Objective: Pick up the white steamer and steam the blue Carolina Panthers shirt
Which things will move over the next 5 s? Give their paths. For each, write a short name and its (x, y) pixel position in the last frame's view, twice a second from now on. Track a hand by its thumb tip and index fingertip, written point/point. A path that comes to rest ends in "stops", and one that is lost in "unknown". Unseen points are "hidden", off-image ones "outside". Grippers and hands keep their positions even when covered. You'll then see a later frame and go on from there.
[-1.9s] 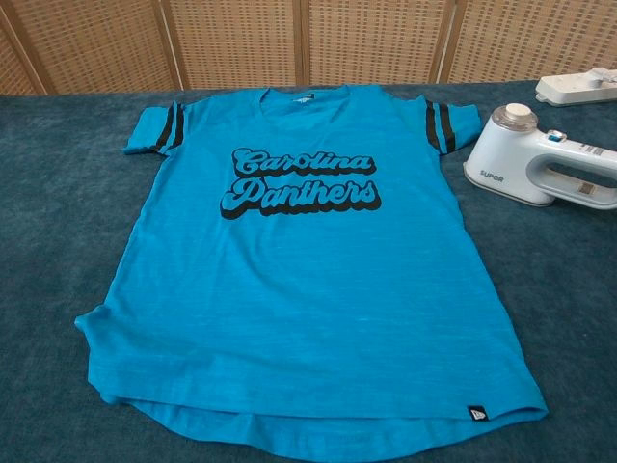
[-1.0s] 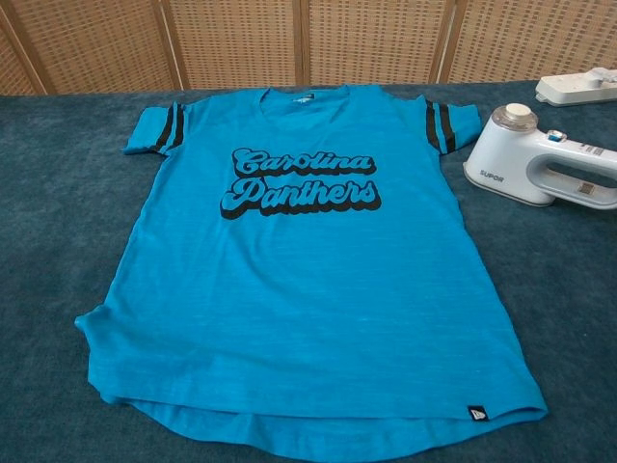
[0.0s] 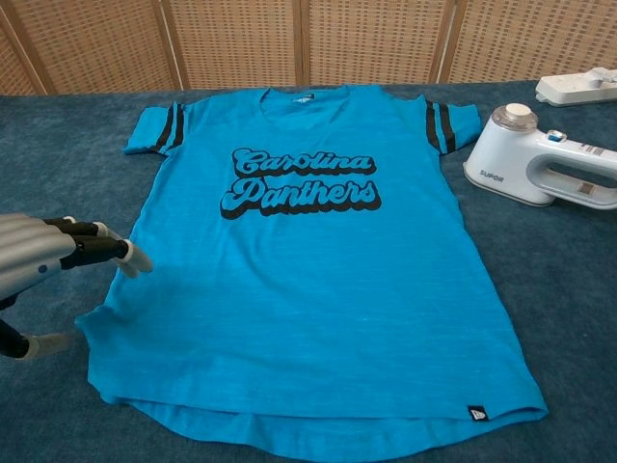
left robot hand: (74, 339)/(151, 269) (98, 340)/(139, 318) (100, 337)/(117, 333) (103, 321)/(109, 331) (101, 308)/(103, 316) (103, 313)/(105, 321) (105, 316)/(107, 322) (107, 317)/(108, 324) (110, 318)/(111, 325) (113, 318)/(115, 325) (115, 317)/(116, 325)
right robot hand: outside outside outside outside outside (607, 160)/(582, 62) (567, 162)/(547, 68) (561, 166)/(544, 72) (567, 172)/(552, 81) (584, 169)/(569, 80) (593, 156)/(578, 71)

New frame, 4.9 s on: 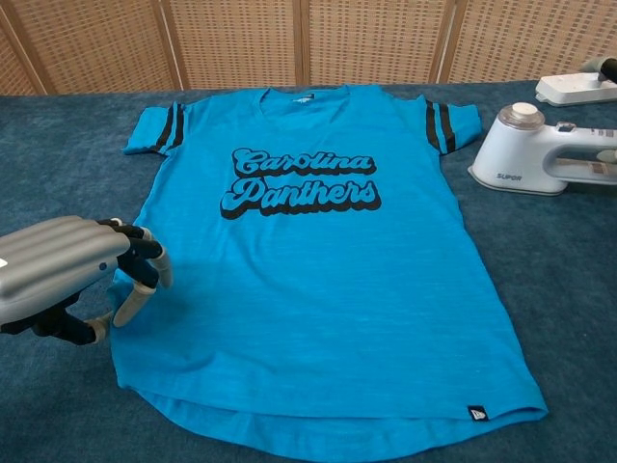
white handheld steamer: (543, 153) (545, 151) (549, 148) (552, 146) (548, 145) (542, 147) (536, 142) (507, 139) (457, 150) (417, 177) (381, 196)
right robot hand: (597, 156)/(580, 68) (579, 153)/(567, 82) (572, 151)/(564, 101) (572, 151)/(570, 117) (567, 150)/(566, 116) (566, 147)/(567, 112) (561, 142)/(566, 106) (531, 142)/(537, 107) (482, 155)/(487, 120) (439, 180)/(445, 145) (403, 199)/(409, 164)

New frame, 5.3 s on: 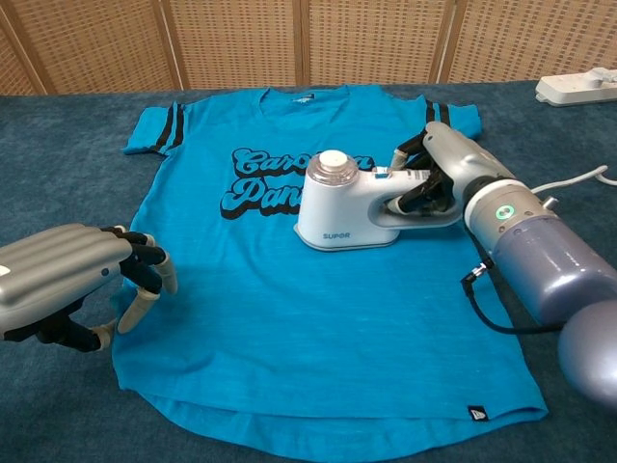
white handheld steamer: (363, 202) (372, 202) (394, 196) (378, 202) (373, 205) (409, 193) (402, 195) (377, 203) (389, 199) (421, 176) (411, 168)
right robot hand: (388, 205)/(393, 171) (395, 206)/(402, 172) (416, 199)/(423, 164) (401, 206)/(406, 171) (397, 209)/(402, 173) (431, 197)/(436, 162) (424, 201)/(430, 167) (400, 210)/(405, 176) (412, 204)/(417, 170) (443, 181)/(450, 146) (432, 173)/(439, 140)

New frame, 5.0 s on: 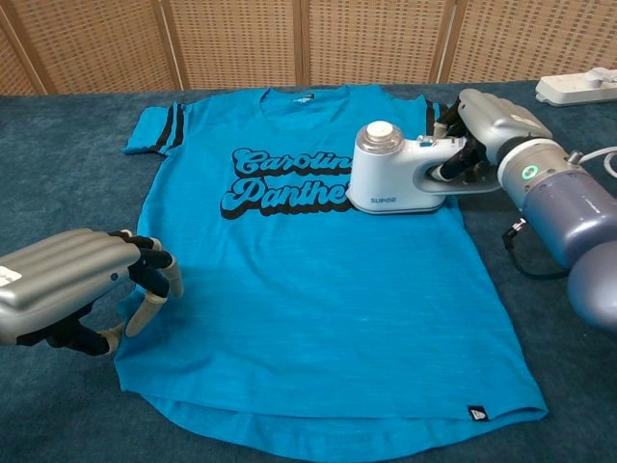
white handheld steamer: (410, 168) (403, 182) (403, 196) (404, 198) (401, 190) (399, 201) (401, 189) (399, 194) (398, 217) (403, 228) (443, 186)
right robot hand: (431, 173)/(438, 140) (425, 188)/(431, 155) (426, 201)/(431, 166) (426, 202)/(431, 167) (422, 196)/(428, 163) (421, 208)/(426, 172) (422, 194)/(428, 160) (420, 200)/(425, 166) (420, 222)/(424, 185) (426, 232)/(429, 193) (464, 193)/(470, 154)

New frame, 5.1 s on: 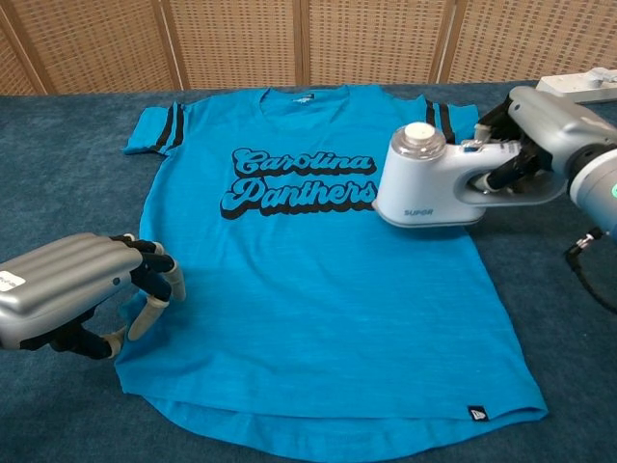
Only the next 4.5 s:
white handheld steamer: (452, 176) (534, 138) (577, 153) (570, 177) stops
left robot hand: (126, 330)/(130, 339) (125, 331)/(129, 340) (124, 330)/(128, 339) (121, 328)/(126, 337) (122, 328)/(127, 338) (125, 329)/(129, 338) (119, 335)/(123, 342) (105, 345)/(109, 337) (61, 326)/(72, 292) (2, 290)/(26, 246)
right robot hand: (473, 182)/(480, 144) (558, 145)/(568, 107) (603, 160)/(615, 121) (590, 184)/(603, 149) (589, 189)/(595, 151) (593, 193)/(588, 148) (607, 196)/(598, 137) (615, 198)/(605, 126) outside outside

